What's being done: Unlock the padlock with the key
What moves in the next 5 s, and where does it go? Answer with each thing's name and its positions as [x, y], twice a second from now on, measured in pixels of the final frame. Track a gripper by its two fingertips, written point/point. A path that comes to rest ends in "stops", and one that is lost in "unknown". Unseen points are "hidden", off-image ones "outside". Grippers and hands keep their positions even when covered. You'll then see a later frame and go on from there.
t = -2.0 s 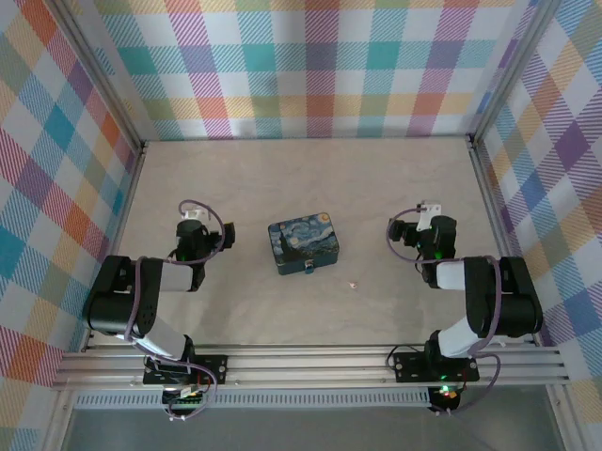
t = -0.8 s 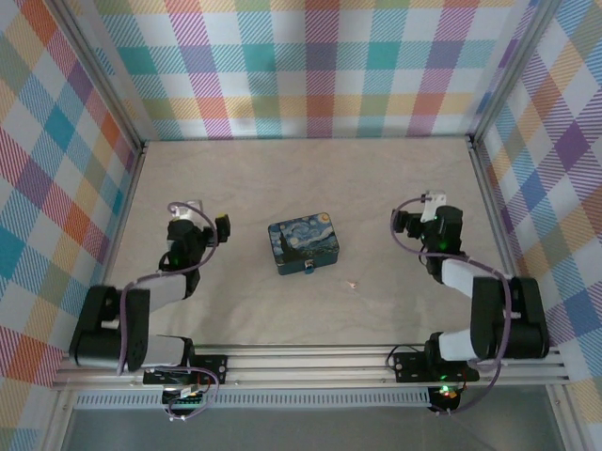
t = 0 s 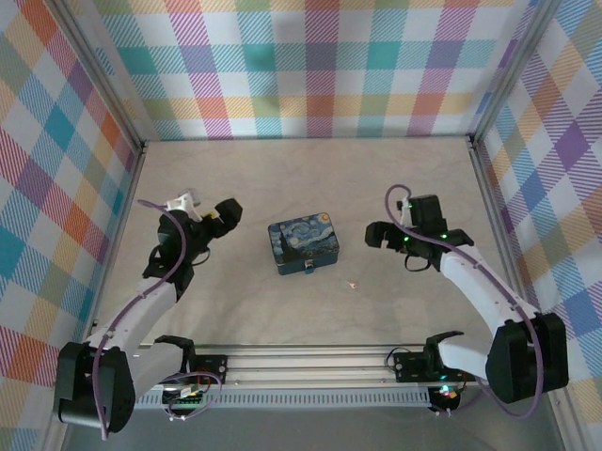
small silver key: [353, 285] [353, 285] [353, 285] [354, 285] [354, 283] [352, 277] [336, 245] [328, 225] stops
robot's left gripper: [215, 213]/[237, 202] [233, 221]/[255, 210] [233, 221]/[255, 211] [233, 221]/[255, 211] [233, 221]/[255, 211] [233, 221]/[255, 210] [255, 207]/[274, 202] [304, 209]/[317, 208] [323, 214]/[330, 214] [328, 215]/[328, 215] [327, 208]/[327, 208]
robot's right gripper: [370, 235]/[400, 240] [349, 273]/[371, 273] [349, 284]/[361, 283] [349, 286]/[359, 286] [354, 286]/[358, 286] [353, 284]/[354, 284] [340, 250]/[340, 250] [330, 229]/[331, 230] [328, 228]/[329, 229] [328, 228]/[330, 229] [329, 225]/[338, 225]

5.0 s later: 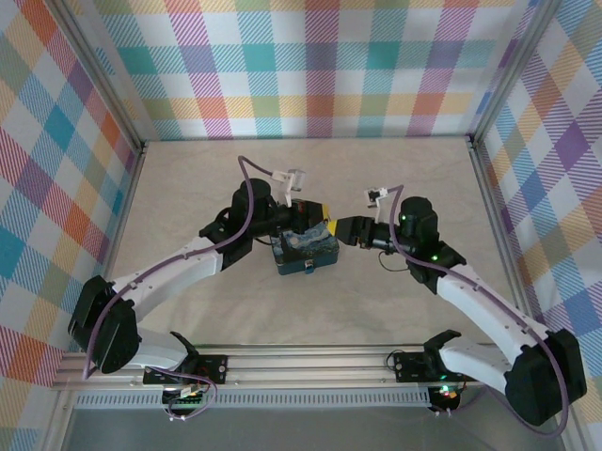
blue Starry Night tin box: [304, 243] [304, 243] [304, 243] [304, 243] [304, 243] [304, 243] [302, 244] [293, 247] [290, 244] [295, 235] [299, 226]
small blue padlock: [309, 270] [309, 270] [309, 270] [309, 270] [309, 270] [309, 270] [307, 270] [295, 274] [289, 270] [293, 261] [297, 251]
small silver key: [326, 223] [322, 225] [322, 225] [325, 227] [330, 233] [360, 242] [374, 248] [361, 241] [348, 235] [343, 237] [339, 238]
robot's left gripper: [327, 208]/[327, 208] [327, 211]/[327, 211] [327, 210]/[327, 210] [322, 206]/[327, 207] [269, 210]/[291, 205] [309, 230]/[332, 231] [332, 243]/[354, 248] [311, 254]/[333, 260] [282, 236]/[308, 240] [288, 226]/[313, 231] [294, 209]/[317, 215]
robot's right gripper: [329, 225]/[337, 225] [323, 227]/[327, 226] [324, 227]/[325, 227] [326, 231]/[326, 231] [333, 236]/[334, 235] [366, 233]/[366, 233] [382, 239]/[382, 239] [362, 237]/[363, 237] [352, 240]/[352, 240] [352, 240]/[352, 240] [343, 243]/[344, 243]

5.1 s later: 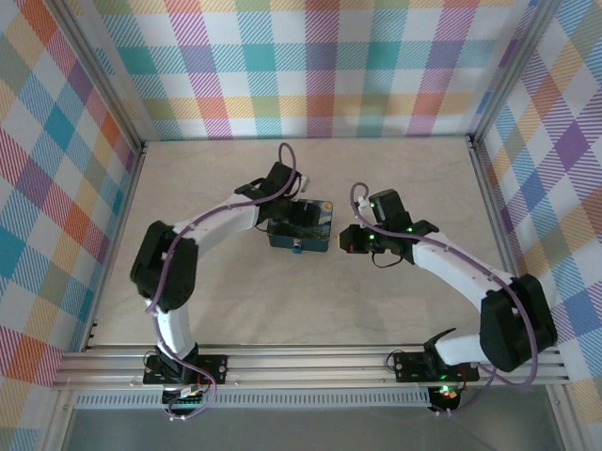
small silver key: [338, 238] [315, 209] [311, 210] [309, 212] [308, 213] [307, 214] [306, 215] [305, 216] [309, 218] [318, 233] [320, 259]
robot's left gripper: [289, 210]/[313, 216] [272, 243]/[295, 246] [283, 247]/[304, 250] [285, 247]/[303, 251] [286, 250]/[303, 253] [290, 250]/[303, 253] [290, 250]/[301, 250] [291, 250]/[300, 249] [294, 248]/[300, 247] [300, 248]/[305, 246] [299, 249]/[304, 247]
robot's right gripper: [340, 242]/[340, 242] [317, 214]/[318, 214] [313, 215]/[313, 215] [310, 218]/[311, 218] [310, 218]/[310, 218] [308, 219]/[309, 219] [308, 220]/[308, 220] [307, 220]/[308, 220] [309, 222]/[310, 222] [327, 240]/[327, 240] [324, 262]/[325, 262]

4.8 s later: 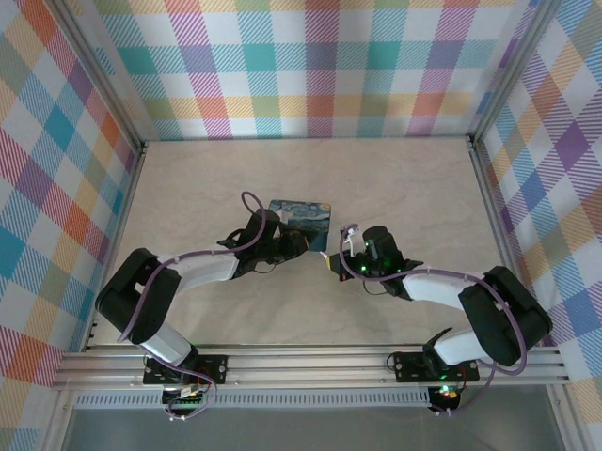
small silver key: [325, 256] [314, 263] [311, 258] [310, 255] [310, 255] [309, 253] [307, 252] [305, 251] [304, 249] stops
robot's right gripper: [328, 259]/[329, 259] [317, 266]/[317, 266] [315, 261]/[315, 261] [312, 257]/[313, 257] [314, 258]/[314, 257] [312, 257]/[313, 256] [311, 255]/[312, 255] [309, 254]/[309, 253] [307, 253]/[308, 252] [305, 251]/[305, 250] [302, 248]/[302, 248]

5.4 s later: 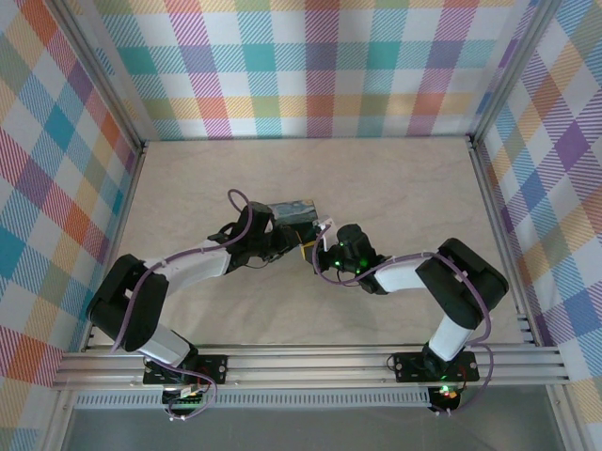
blue Starry Night tin box: [289, 227] [288, 230] [286, 233] [284, 237] stops
small blue padlock: [294, 247] [294, 252] [294, 256] [293, 261] stops
small silver key: [299, 246] [300, 253] [301, 259] [299, 264] [297, 266] [293, 267] [292, 266] [291, 265] [293, 265] stops
robot's left gripper: [295, 245]/[299, 242] [299, 255]/[307, 248] [291, 257]/[308, 244] [274, 272]/[285, 258] [281, 270]/[287, 258] [284, 271]/[289, 262] [286, 266]/[289, 260] [287, 263]/[289, 260] stops
robot's right gripper: [302, 248]/[302, 248] [307, 259]/[307, 258] [306, 264]/[306, 264] [301, 267]/[302, 267] [298, 270]/[299, 270] [295, 271]/[296, 271] [293, 271]/[293, 272] [290, 269]/[293, 271] [302, 256]/[315, 255] [312, 272]/[322, 250] [298, 279]/[302, 259]

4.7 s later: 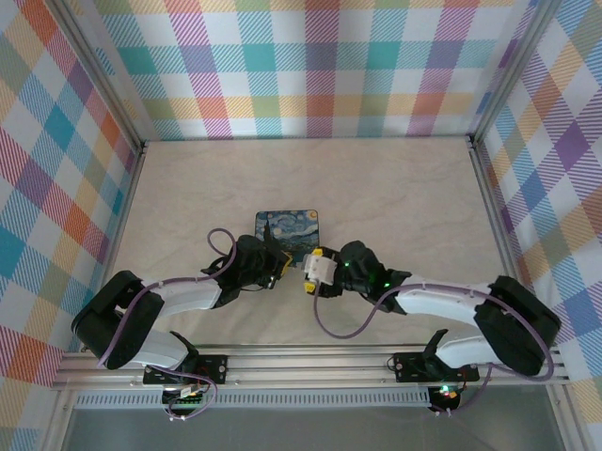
small blue padlock: [290, 263] [289, 263] [289, 263] [289, 263] [289, 263] [290, 261] [294, 258] [298, 256] [301, 255] stops
small silver key: [298, 266] [296, 266] [295, 266] [295, 266] [295, 265] [295, 263] [300, 262] [304, 261] [308, 260] stops
robot's left gripper: [289, 262]/[289, 260] [289, 262]/[290, 261] [290, 263]/[290, 261] [289, 262]/[290, 260] [288, 261]/[289, 260] [287, 261]/[288, 259] [284, 259]/[291, 248] [245, 246]/[264, 226] [253, 233]/[275, 215] [254, 240]/[276, 224] [255, 241]/[276, 224]
robot's right gripper: [306, 282]/[312, 257] [295, 276]/[298, 259] [294, 273]/[296, 266] [296, 267]/[296, 266] [295, 266]/[296, 265] [294, 266]/[295, 265] [299, 266]/[300, 265] [305, 260]/[306, 260] [313, 257]/[313, 257] [316, 259]/[316, 259] [315, 263]/[321, 264]

